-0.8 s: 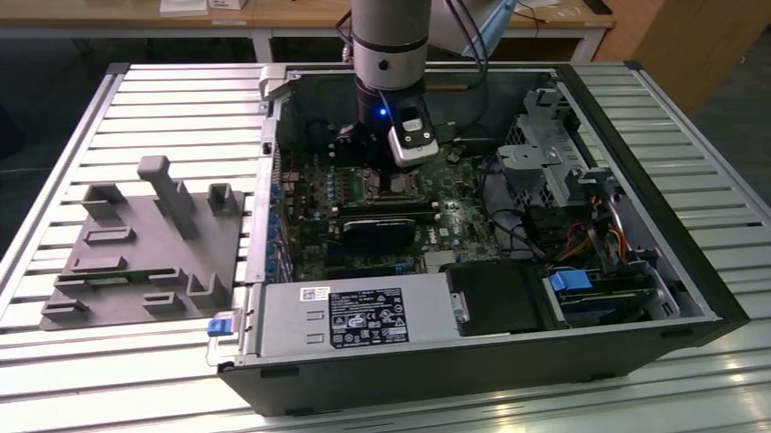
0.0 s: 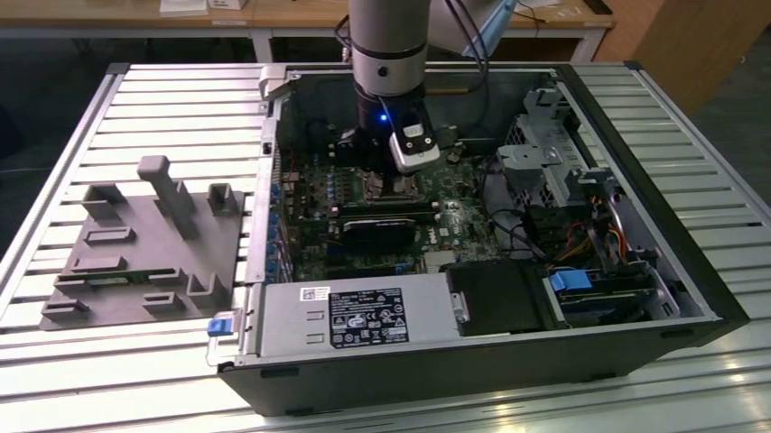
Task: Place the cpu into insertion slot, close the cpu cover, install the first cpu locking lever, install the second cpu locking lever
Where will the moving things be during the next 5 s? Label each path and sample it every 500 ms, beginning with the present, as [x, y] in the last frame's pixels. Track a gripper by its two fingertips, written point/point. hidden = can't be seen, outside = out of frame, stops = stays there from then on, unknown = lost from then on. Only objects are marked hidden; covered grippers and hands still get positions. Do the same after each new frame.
gripper: [390, 194]/[390, 194] [387, 195]/[387, 195] [382, 197]/[382, 197] [378, 199]/[378, 199] [376, 201]/[376, 201] [376, 202]/[375, 202] [374, 202]/[374, 202] stops

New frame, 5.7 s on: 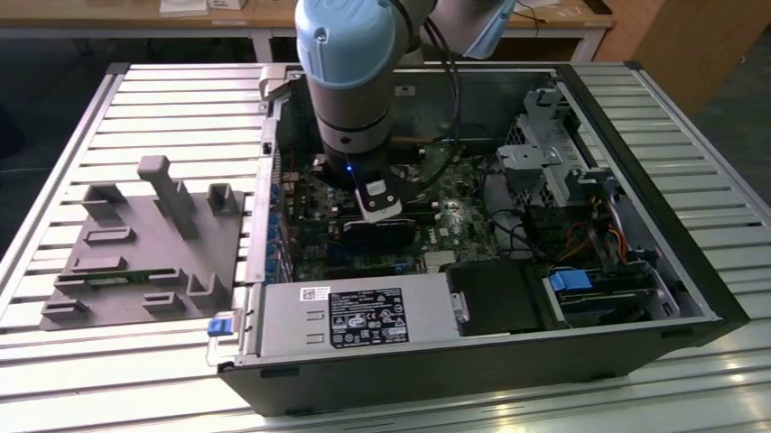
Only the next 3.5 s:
gripper: [364, 204]/[364, 204] [363, 206]/[362, 205] [363, 204]/[363, 204] [363, 198]/[363, 198] [367, 195]/[367, 195] [381, 194]/[380, 194] [393, 193]/[392, 193] [395, 195]/[394, 195]

